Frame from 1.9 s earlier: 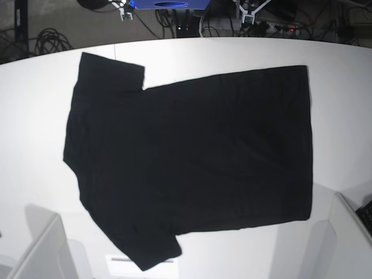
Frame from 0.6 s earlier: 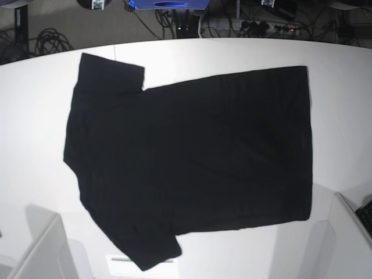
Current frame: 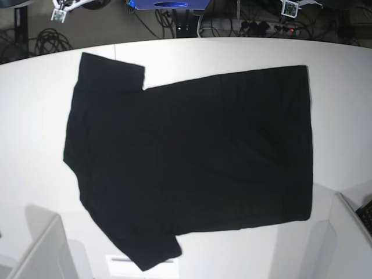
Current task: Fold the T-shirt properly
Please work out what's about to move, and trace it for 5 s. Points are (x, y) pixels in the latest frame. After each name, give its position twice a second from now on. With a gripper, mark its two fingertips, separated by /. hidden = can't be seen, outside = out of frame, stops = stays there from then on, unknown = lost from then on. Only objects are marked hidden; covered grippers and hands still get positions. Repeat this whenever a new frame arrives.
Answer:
black T-shirt: (186, 155) (186, 155) (186, 155) (186, 155) (186, 155) (186, 155) (187, 155) (187, 155) (186, 150) (186, 146) (186, 142)
robot's left gripper: (284, 22)/(284, 22) (288, 44)/(288, 44) (309, 55)/(307, 55) (325, 58)/(315, 60) (326, 62)/(316, 63) (332, 61)/(309, 68) (313, 60)/(294, 71) (308, 69)/(291, 81) (300, 74)/(297, 76) (302, 75)/(301, 75) (312, 65)/(312, 66)
robot's right gripper: (68, 12)/(67, 12) (51, 51)/(50, 50) (83, 83)/(68, 77) (67, 79)/(57, 71) (85, 83)/(74, 76) (89, 77)/(89, 77) (91, 80)/(90, 80) (90, 80)/(89, 80) (90, 80)/(89, 80) (83, 69)/(82, 69) (85, 58)/(85, 58)

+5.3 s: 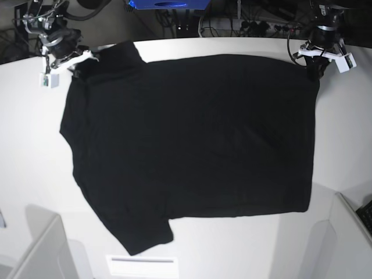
black T-shirt: (187, 140) (188, 153) (189, 162) (191, 166) (191, 166) (191, 167) (191, 167) (191, 167) (189, 160) (187, 151) (185, 142)
robot's left gripper: (313, 79)/(313, 79) (313, 103)/(312, 103) (320, 119)/(320, 119) (322, 125)/(322, 126) (323, 131)/(322, 131) (326, 129)/(319, 136) (333, 123)/(316, 140) (332, 97)/(321, 116) (322, 114)/(312, 132) (317, 118)/(316, 119) (320, 101)/(320, 101)
robot's right gripper: (82, 79)/(82, 79) (80, 123)/(79, 122) (83, 139)/(83, 139) (92, 157)/(91, 157) (92, 160)/(91, 160) (93, 161)/(92, 160) (87, 167)/(77, 161) (70, 122)/(62, 112) (75, 130)/(69, 120) (72, 123)/(72, 122) (64, 97)/(63, 96)

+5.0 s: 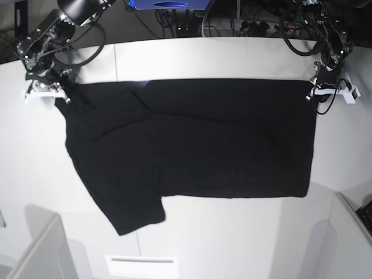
black T-shirt: (185, 142) (186, 121) (188, 116) (189, 115) stops
robot's left gripper: (320, 101)/(320, 101) (322, 79)/(322, 80) (321, 69)/(321, 69) (341, 58)/(323, 76) (348, 82)/(327, 99) (342, 84)/(326, 97) (342, 85)/(327, 97) (341, 84)/(327, 96) (342, 85)/(327, 97) (345, 109)/(338, 115) (351, 132)/(332, 153)
robot's right gripper: (64, 97)/(63, 96) (63, 71)/(63, 70) (63, 70)/(63, 70) (64, 71)/(58, 61) (78, 102)/(68, 95) (91, 158)/(79, 153) (102, 185)/(90, 181) (101, 192)/(88, 186) (104, 188)/(101, 187) (104, 187)/(103, 187) (105, 187)/(105, 187)

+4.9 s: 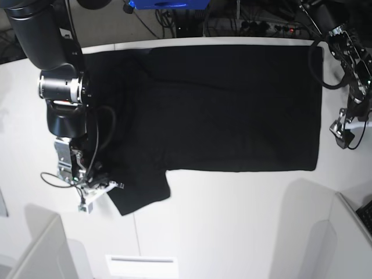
black T-shirt: (190, 113) (190, 113) (190, 113) (190, 113) (189, 113) (188, 112) (188, 108) (186, 99) (185, 92) (185, 88) (187, 86)
robot's left gripper: (359, 123)/(342, 145) (334, 153)/(313, 172) (316, 167)/(296, 181) (307, 168)/(306, 169) (297, 164)/(296, 164) (309, 157)/(308, 157) (304, 142)/(303, 142) (297, 123)/(296, 123) (299, 109)/(298, 109) (300, 100)/(299, 100) (311, 96)/(311, 96)
robot's right gripper: (105, 187)/(104, 187) (105, 187)/(105, 187) (105, 187)/(105, 187) (105, 187)/(105, 187) (101, 189)/(101, 189) (100, 187)/(99, 187) (83, 170)/(83, 170) (81, 155)/(81, 155) (72, 143)/(72, 143) (66, 126)/(66, 126) (73, 104)/(72, 104)

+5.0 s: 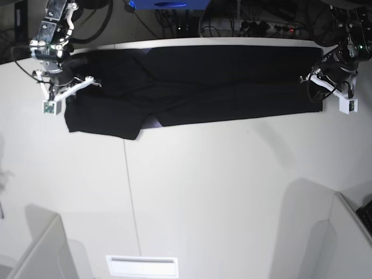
black T-shirt: (187, 86) (188, 81) (188, 81) (188, 81) (188, 86) (187, 106) (186, 112) (184, 117) stops
robot's left gripper: (311, 96)/(311, 96) (314, 97)/(313, 98) (316, 92)/(309, 93) (319, 89)/(307, 92) (300, 89)/(300, 89) (292, 114)/(292, 114) (299, 136)/(299, 136) (327, 111)/(315, 121) (318, 104)/(298, 119) (304, 109)/(303, 110) (321, 120)/(319, 121)
robot's right gripper: (74, 102)/(73, 102) (66, 91)/(66, 91) (74, 82)/(70, 81) (76, 93)/(74, 93) (89, 92)/(89, 92) (86, 123)/(86, 123) (78, 139)/(78, 139) (76, 140)/(76, 140) (77, 134)/(77, 134) stops

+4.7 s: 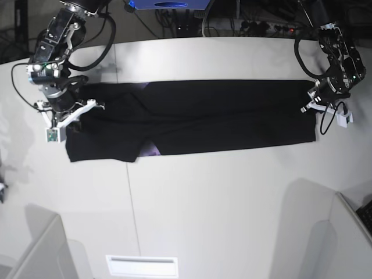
black T-shirt: (188, 118) (184, 118) (179, 119) (172, 119) (167, 119) (162, 119) (160, 119) stops
robot's left gripper: (310, 110)/(308, 111) (318, 126)/(316, 126) (264, 120)/(262, 120) (230, 123)/(227, 123) (210, 125)/(208, 125) (193, 122)/(191, 122) (189, 124)/(187, 124) (188, 122)/(185, 122) (186, 115)/(162, 113) (211, 123)/(206, 123) (287, 117)/(287, 117)
robot's right gripper: (79, 133)/(79, 133) (79, 131)/(79, 131) (79, 132)/(79, 132) (79, 132)/(79, 132) (79, 131)/(79, 131) (79, 132)/(79, 132) (79, 132)/(79, 132) (79, 132)/(79, 132) (79, 132)/(79, 132) (75, 141)/(59, 138) (72, 134)/(59, 129)

